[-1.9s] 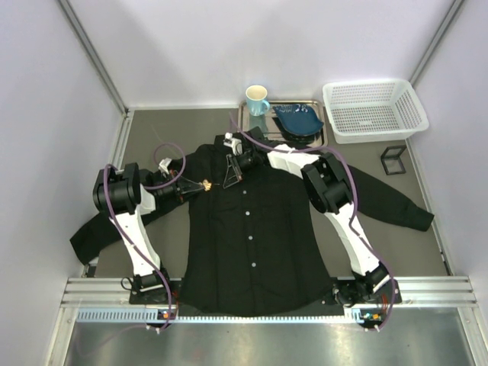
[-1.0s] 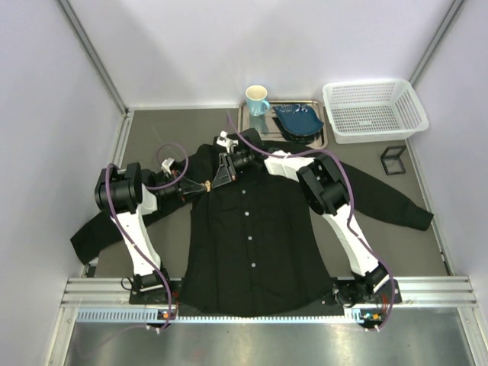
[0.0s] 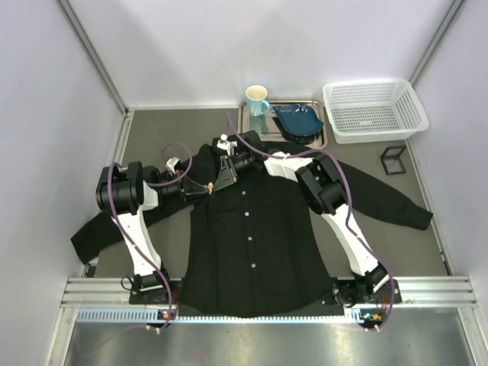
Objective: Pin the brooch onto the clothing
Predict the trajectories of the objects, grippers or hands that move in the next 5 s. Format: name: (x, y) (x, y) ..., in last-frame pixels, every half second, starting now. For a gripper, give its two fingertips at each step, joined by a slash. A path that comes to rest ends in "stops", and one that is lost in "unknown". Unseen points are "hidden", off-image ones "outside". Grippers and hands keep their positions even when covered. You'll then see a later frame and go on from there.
gold leaf brooch: (210, 187) (209, 186) (207, 185) (207, 185) (207, 185) (205, 186) (205, 186) (206, 186) (204, 183) stops
robot's left gripper: (210, 189)/(210, 189) (209, 193)/(211, 190) (208, 191)/(211, 187) (207, 186)/(210, 182) (207, 184)/(209, 180) (208, 183)/(208, 183) (207, 183)/(207, 183) (208, 183)/(208, 183) (204, 181)/(204, 181) (203, 176)/(203, 176) (203, 177)/(203, 177)
robot's right gripper: (213, 190)/(213, 190) (211, 192)/(211, 192) (209, 190)/(209, 190) (210, 188)/(210, 188) (211, 189)/(211, 189) (209, 189)/(212, 187) (207, 182)/(212, 179) (209, 188)/(214, 184) (212, 186)/(215, 184) (212, 181)/(215, 178) (208, 176)/(210, 171)

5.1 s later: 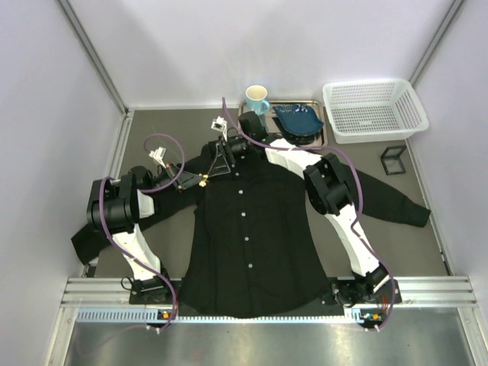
robot's right gripper: (208, 176)/(209, 170) (207, 179)/(207, 171) (209, 189)/(208, 185) (208, 185)/(208, 184) (207, 187)/(208, 184) (208, 185)/(208, 185) (208, 185)/(208, 185) (208, 185)/(208, 185) (209, 185)/(209, 185) (211, 183)/(211, 181) (216, 181)/(218, 178)

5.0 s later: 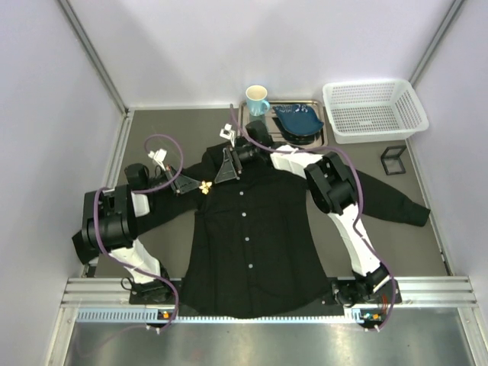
gold leaf brooch: (205, 187) (207, 188) (215, 195) (216, 196) (216, 196) (217, 194) (220, 186) stops
robot's left gripper: (201, 183)/(201, 183) (205, 184)/(205, 184) (203, 174)/(210, 180) (183, 157)/(195, 160) (186, 160)/(198, 162) (191, 165)/(195, 166) (185, 159)/(185, 159) (183, 155)/(188, 156) (195, 137)/(204, 141) (207, 145)/(212, 148) (210, 146)/(210, 146)
robot's right gripper: (216, 181)/(218, 178) (244, 162)/(251, 159) (275, 162)/(284, 158) (282, 147)/(290, 140) (284, 151)/(287, 148) (288, 149)/(288, 149) (299, 145)/(299, 145) (294, 147)/(301, 142) (291, 141)/(299, 136) (322, 154)/(329, 150) (351, 177)/(353, 175)

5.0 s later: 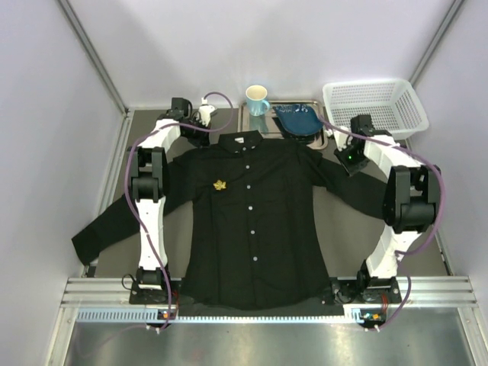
robot's left gripper: (210, 146)/(210, 146) (209, 145)/(209, 145) (209, 144)/(209, 144) (209, 144)/(209, 144) (208, 143)/(208, 143) (210, 138)/(210, 138) (186, 142)/(193, 145) (174, 186)/(180, 188) (159, 188)/(164, 189) (162, 168)/(170, 171) (191, 168)/(198, 172)
robot's right gripper: (349, 176)/(352, 174) (364, 182)/(367, 180) (361, 181)/(370, 177) (337, 177)/(344, 173) (354, 178)/(359, 176) (353, 178)/(364, 174) (326, 169)/(337, 162) (301, 201)/(305, 196) (306, 211)/(310, 207) (305, 181)/(311, 174) (300, 176)/(305, 172)

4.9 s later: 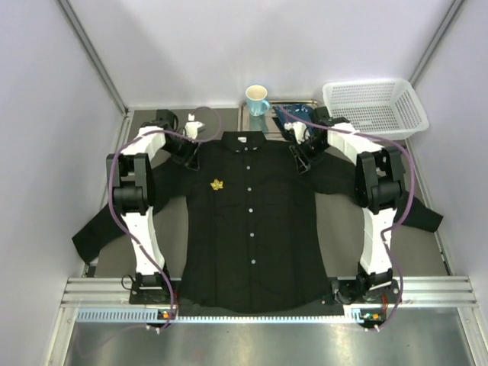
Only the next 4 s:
robot's left gripper: (191, 165)/(198, 169) (189, 174)/(195, 178) (189, 164)/(195, 169) (191, 149)/(199, 152) (193, 149)/(201, 153) (193, 149)/(201, 152) (193, 147)/(201, 150) (185, 145)/(199, 150) (166, 120)/(187, 126)
robot's right gripper: (299, 172)/(305, 168) (302, 184)/(307, 180) (303, 162)/(309, 157) (307, 155)/(314, 151) (306, 158)/(311, 155) (308, 154)/(308, 154) (312, 143)/(312, 143) (307, 145)/(322, 136) (311, 117)/(335, 106)

